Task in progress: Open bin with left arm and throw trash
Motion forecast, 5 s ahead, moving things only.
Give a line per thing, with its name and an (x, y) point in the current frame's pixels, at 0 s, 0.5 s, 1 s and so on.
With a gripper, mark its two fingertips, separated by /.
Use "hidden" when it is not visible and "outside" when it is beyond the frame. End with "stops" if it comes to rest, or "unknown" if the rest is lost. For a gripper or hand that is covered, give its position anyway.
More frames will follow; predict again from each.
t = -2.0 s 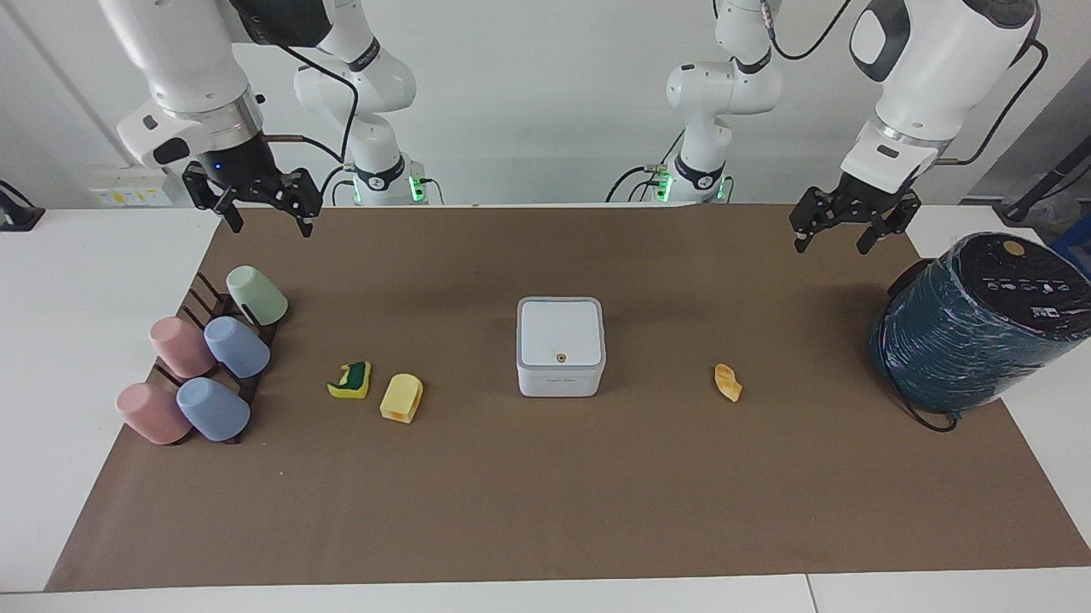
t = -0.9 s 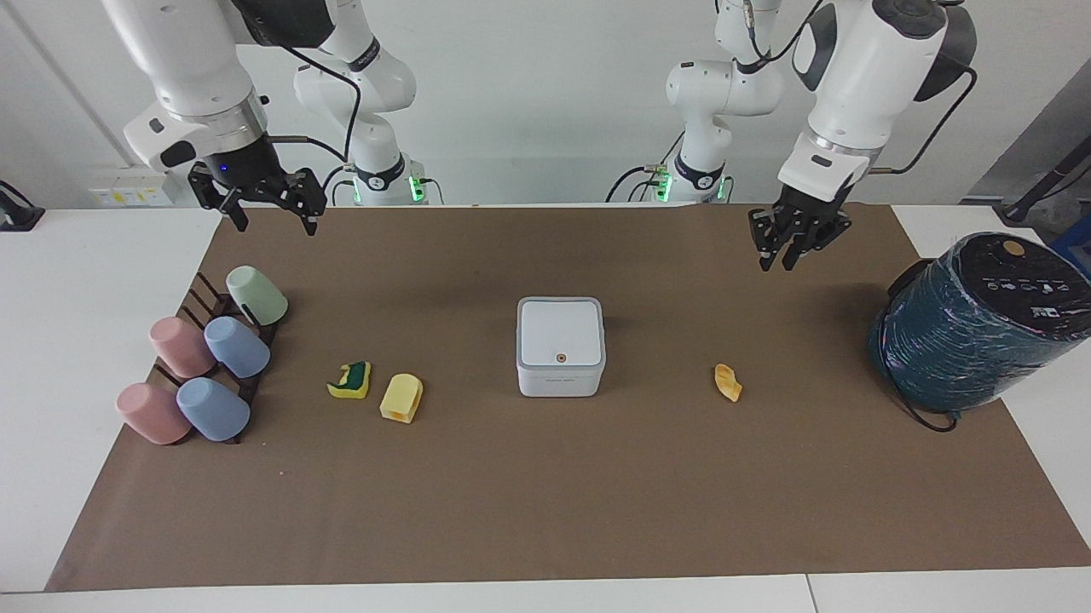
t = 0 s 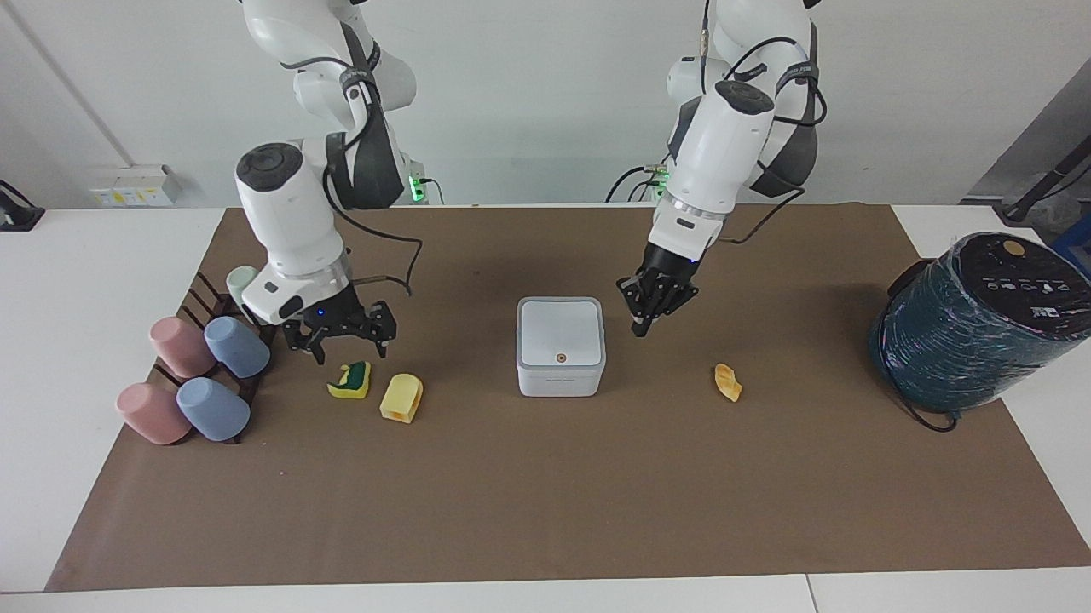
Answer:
pale yellow scrap: (401, 397) (401, 397) (401, 398) (402, 402) (402, 392) (399, 354) (455, 333) (527, 338) (544, 340) (549, 336) (560, 335)
robot's left gripper: (639, 334)/(640, 334) (597, 353)/(598, 353) (575, 367)/(576, 367) (568, 369)/(568, 369) (565, 370)/(566, 370) (579, 367)/(580, 367) (648, 366)/(650, 365) (709, 381)/(725, 376) (739, 398)/(766, 391) (728, 401)/(749, 396) (728, 394)/(731, 393)
robot's right gripper: (324, 360)/(381, 354) (358, 391)/(410, 383) (372, 403)/(421, 395) (397, 404)/(416, 400) (403, 392)/(407, 392) (400, 350)/(405, 349) (456, 327)/(461, 327) (531, 334)/(536, 334) (551, 335)/(557, 335) (540, 336)/(572, 337) (548, 327)/(592, 327)

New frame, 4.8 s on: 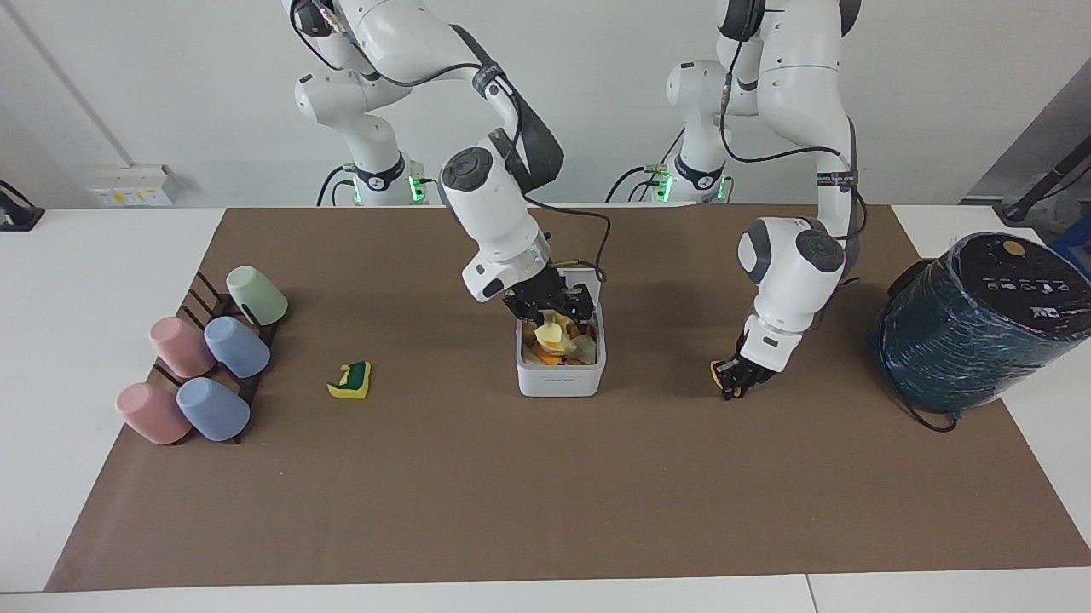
pale yellow scrap: (552, 330) (574, 344) stops
green and yellow sponge piece: (349, 381) (349, 381) (349, 381) (349, 381) (349, 381) (348, 383) (350, 381) (403, 357) (504, 336) (537, 338) (555, 341)
orange scrap: (723, 376) (723, 372) (698, 370) (612, 341) (587, 340) stops
robot's left gripper: (728, 398)/(740, 396) (734, 394)/(736, 394) (718, 396)/(721, 396) (630, 368)/(632, 367) (577, 351)/(614, 347) (629, 358)/(668, 349) (779, 342)/(822, 336) (825, 278)/(883, 276) (832, 262)/(893, 259) (824, 270)/(884, 268) (815, 269)/(873, 268)
robot's right gripper: (547, 330)/(583, 331) (538, 328)/(585, 327) (407, 356)/(459, 353) (344, 378)/(394, 366) (331, 382)/(379, 369) (323, 384)/(370, 372) (344, 382)/(356, 379) (406, 352)/(408, 351) (529, 327)/(531, 327) (561, 330)/(563, 330) (549, 330)/(586, 329)

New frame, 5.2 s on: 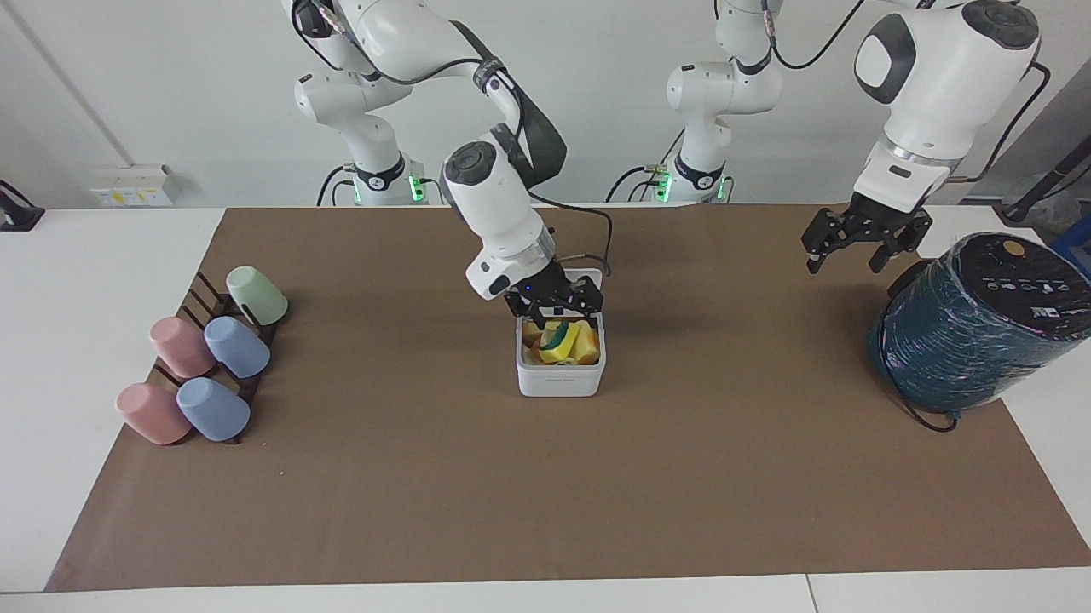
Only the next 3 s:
robot's right gripper: (546, 327)/(593, 325) (447, 331)/(502, 330) (316, 293)/(377, 293) (244, 233)/(306, 237) (241, 211)/(302, 216) (240, 210)/(301, 213) (229, 209)/(291, 214)

